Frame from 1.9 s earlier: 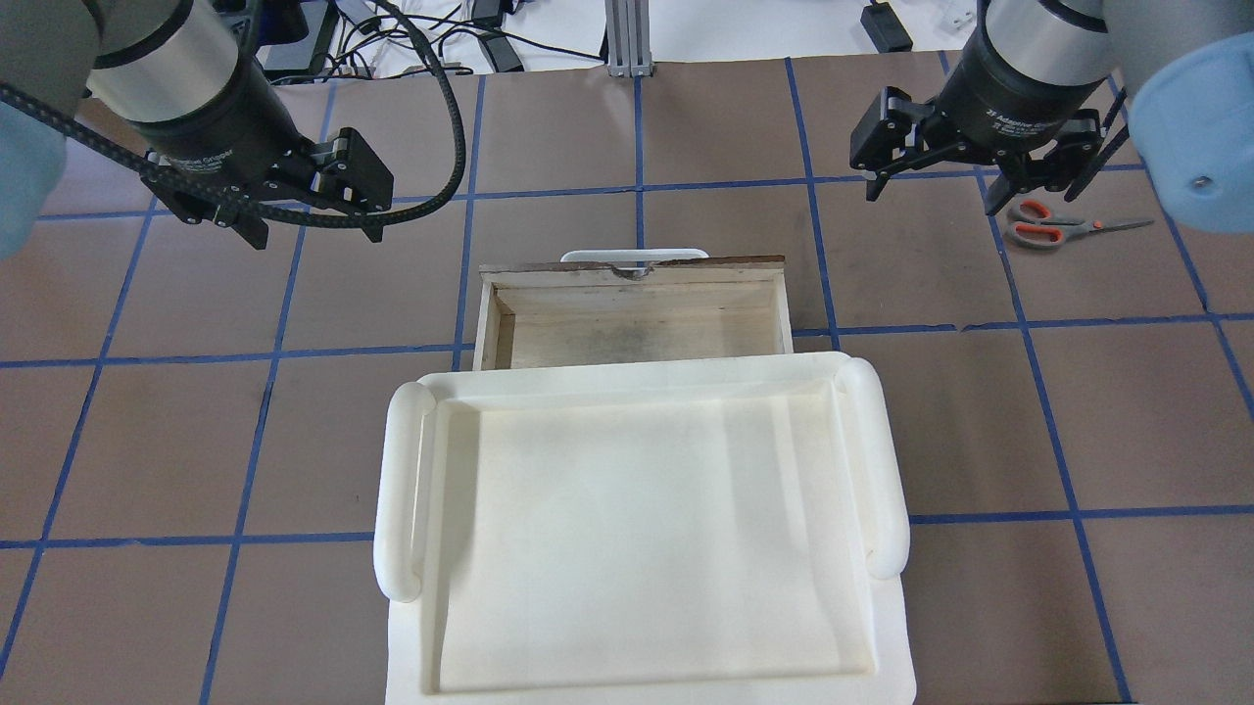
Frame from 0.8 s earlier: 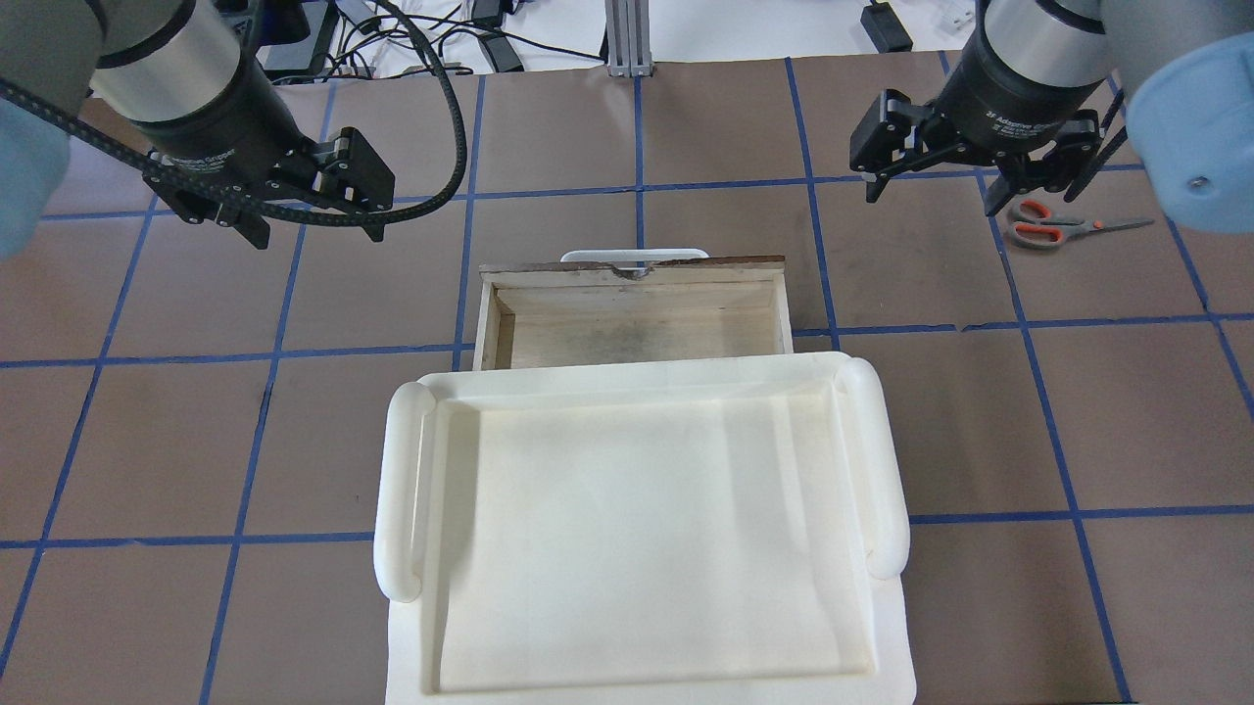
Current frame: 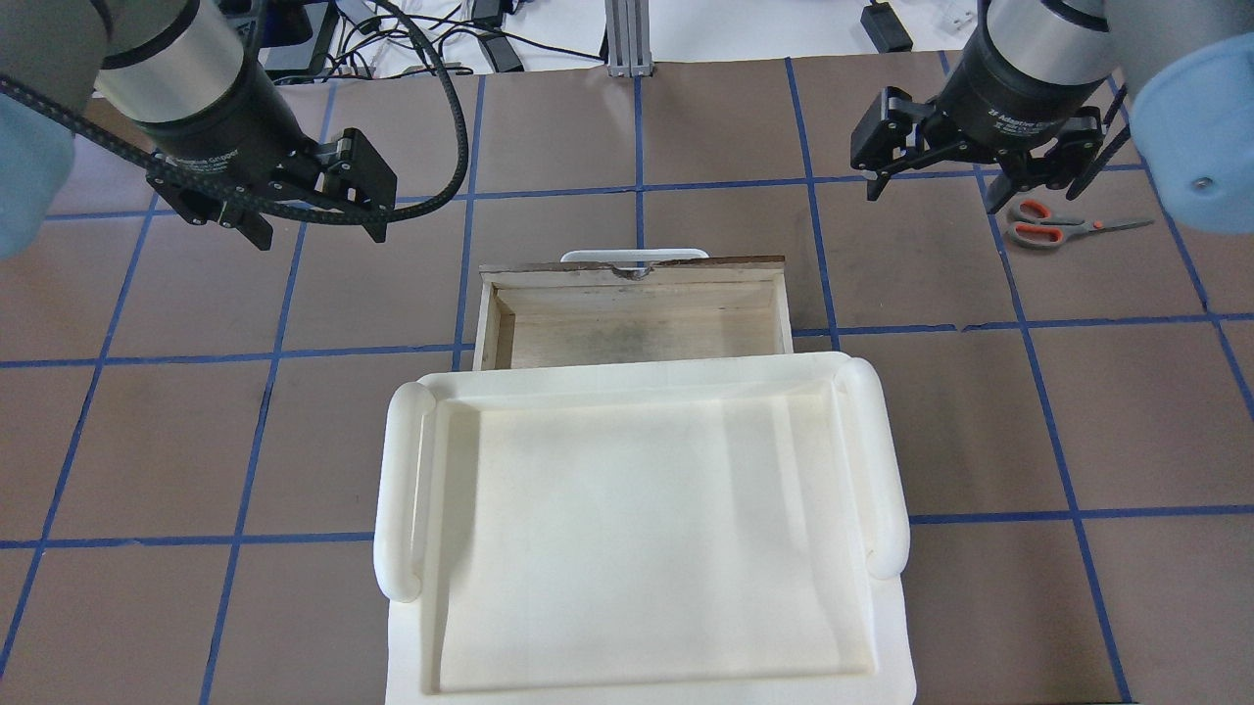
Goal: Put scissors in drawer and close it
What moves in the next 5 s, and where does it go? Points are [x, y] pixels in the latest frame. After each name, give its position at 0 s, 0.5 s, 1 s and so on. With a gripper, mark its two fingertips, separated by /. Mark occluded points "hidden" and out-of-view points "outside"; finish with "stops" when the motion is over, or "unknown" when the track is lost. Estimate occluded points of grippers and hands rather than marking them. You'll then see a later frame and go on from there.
robot's right gripper: [875, 191]/[984, 203] [884, 192]/[989, 193] [931, 201]/[1023, 180] [1020, 206]/[1079, 156] [1094, 214]/[1125, 155] [1119, 250]/[1123, 191] [1130, 255]/[1121, 197] [1122, 248]/[1111, 193] [1110, 250]/[1094, 195] [1099, 253]/[1080, 200] [1091, 248]/[1075, 207]

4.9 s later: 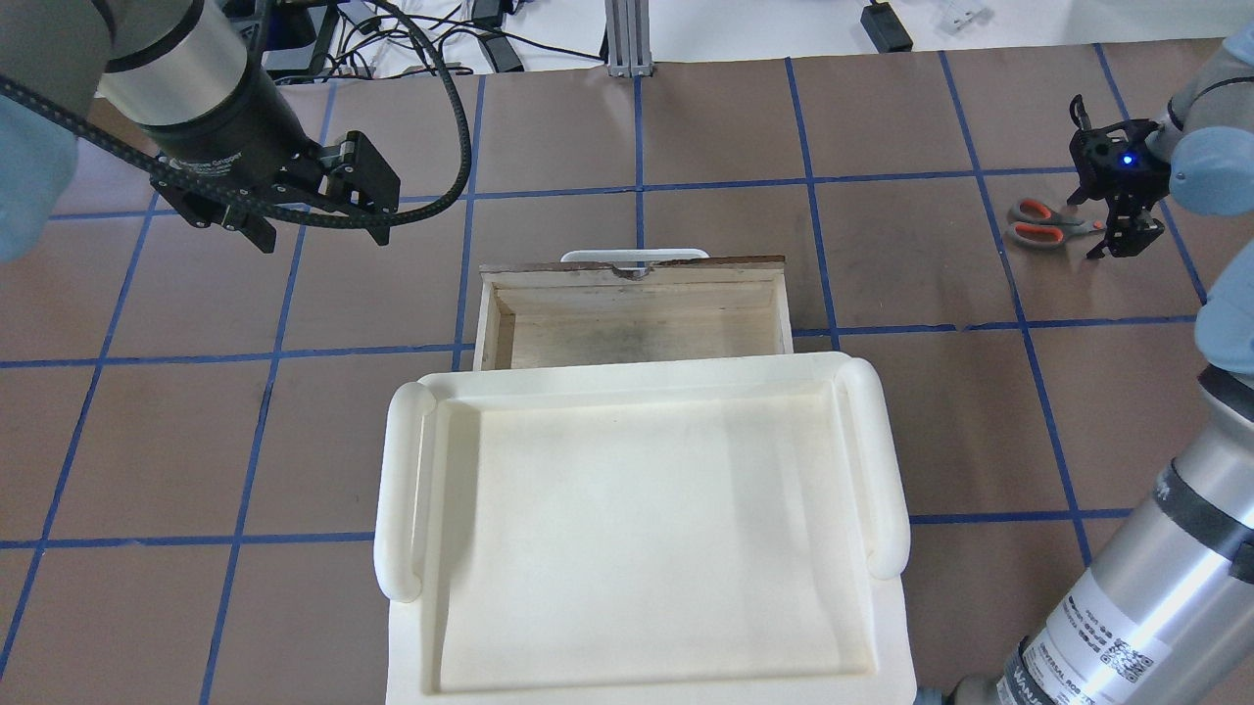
orange and grey scissors: [1072, 225] [1069, 227] [1074, 206] [1057, 170] [949, 155] [838, 183] [748, 233] [658, 283] [645, 307] [643, 326] [641, 344]
robot's right gripper: [1093, 250]/[1075, 204] [1083, 238]/[1073, 217] [1086, 216]/[1078, 198] [1076, 176]/[1067, 156] [970, 162]/[963, 140] [798, 202]/[798, 178] [702, 259]/[702, 236] [664, 301]/[662, 278] [658, 326]/[655, 303] [655, 346]/[652, 324] [657, 363]/[654, 341]

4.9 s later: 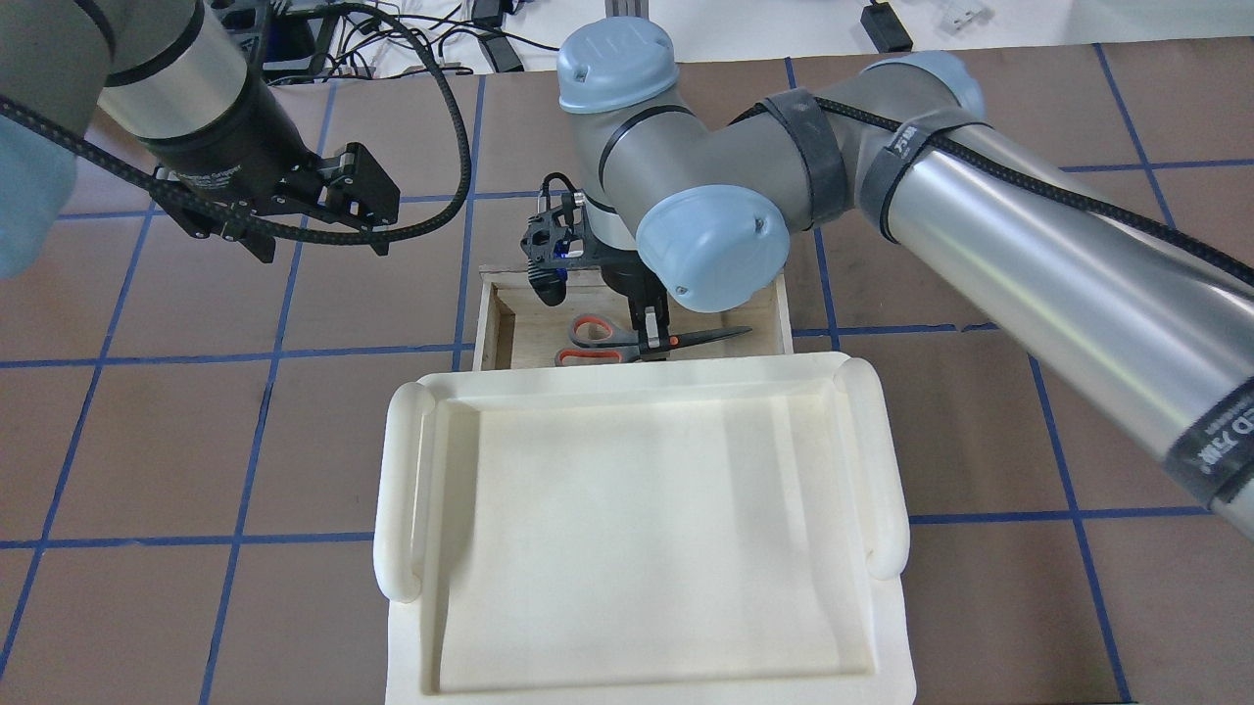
robot's left gripper: [274, 254]/[380, 245] [273, 253]/[379, 244] [275, 252]/[380, 244] [283, 237]/[387, 228] [312, 198]/[413, 191] [410, 161]/[503, 161] [504, 168]/[584, 165] [542, 186]/[613, 184] [560, 223]/[628, 224] [558, 239]/[626, 242] [561, 262]/[630, 265]
robot's right gripper: [657, 362]/[654, 340] [657, 364]/[654, 340] [645, 335]/[644, 265] [672, 221]/[718, 151] [783, 183]/[860, 137] [869, 163]/[963, 137] [881, 183]/[983, 173] [853, 190]/[954, 189] [863, 186]/[965, 187] stops

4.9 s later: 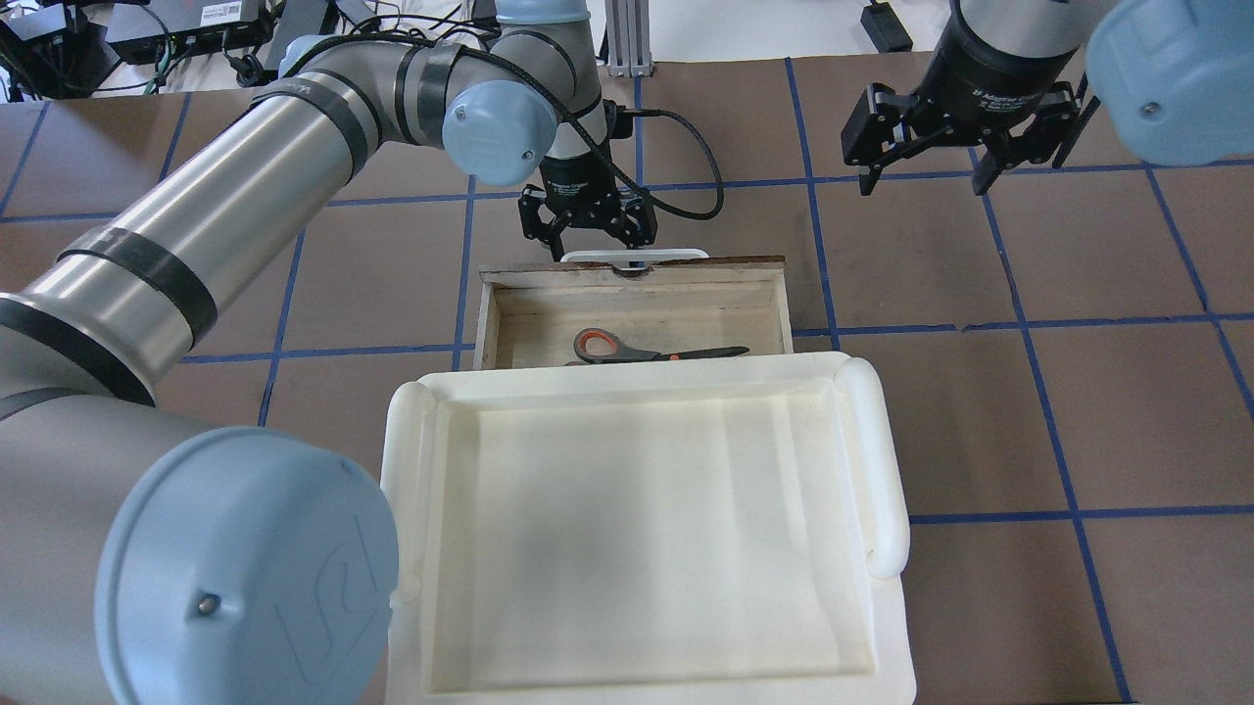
wooden drawer with white handle: [633, 333] [631, 354] [629, 374] [627, 395] [627, 414] [630, 431] [631, 441] hidden hidden hidden hidden
robot's left gripper: [562, 259]/[631, 262] [554, 276]/[625, 280] [545, 291]/[617, 297] [536, 315]/[610, 321] [532, 327]/[607, 334] [528, 347]/[603, 353] [523, 360]/[600, 367] [521, 372]/[598, 379] [516, 385]/[594, 392] [514, 383]/[592, 390] [511, 325]/[590, 331]
robot's right gripper: [868, 186]/[972, 186] [868, 192]/[972, 192] [871, 203]/[975, 202] [872, 205]/[976, 204] [884, 206]/[990, 203] [889, 206]/[996, 202] [889, 206]/[995, 202] [888, 206]/[994, 202] [889, 201]/[995, 197] [887, 200]/[993, 196] [874, 202]/[978, 201]

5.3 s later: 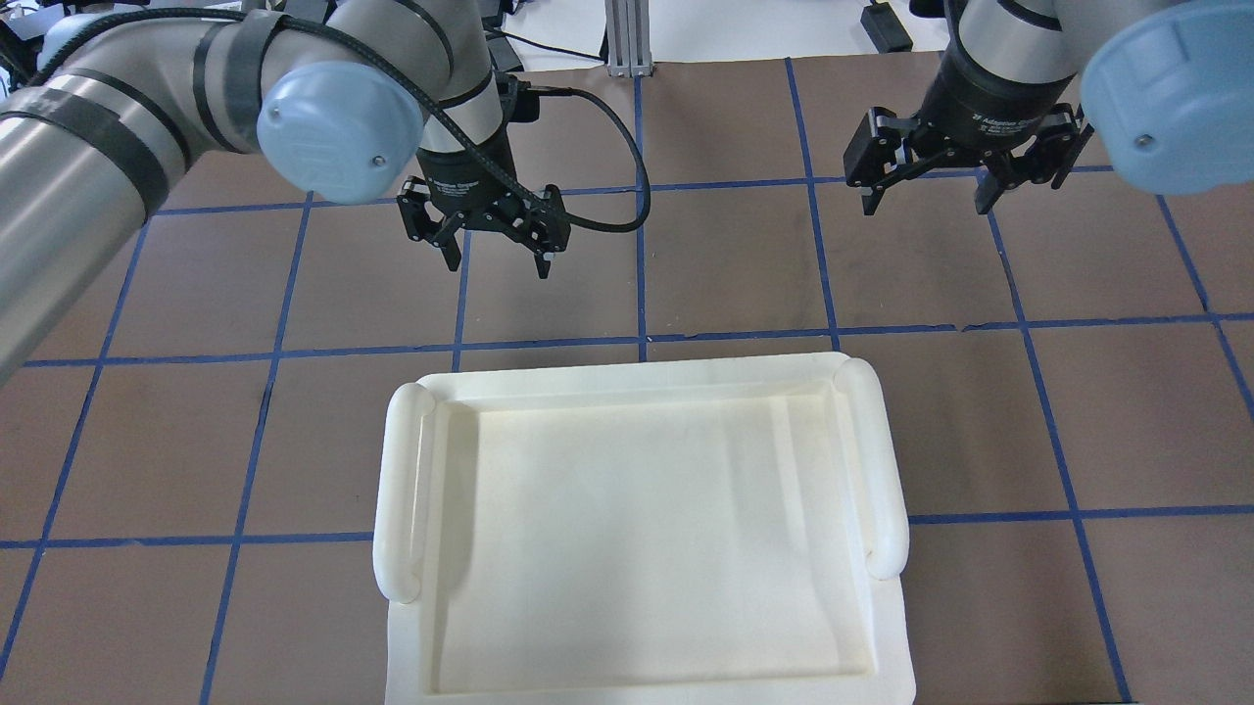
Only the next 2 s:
robot's left gripper: [458, 266]/[540, 272] [335, 200]/[434, 204] [265, 186]/[375, 192] [233, 189]/[341, 188] [227, 193]/[337, 185]

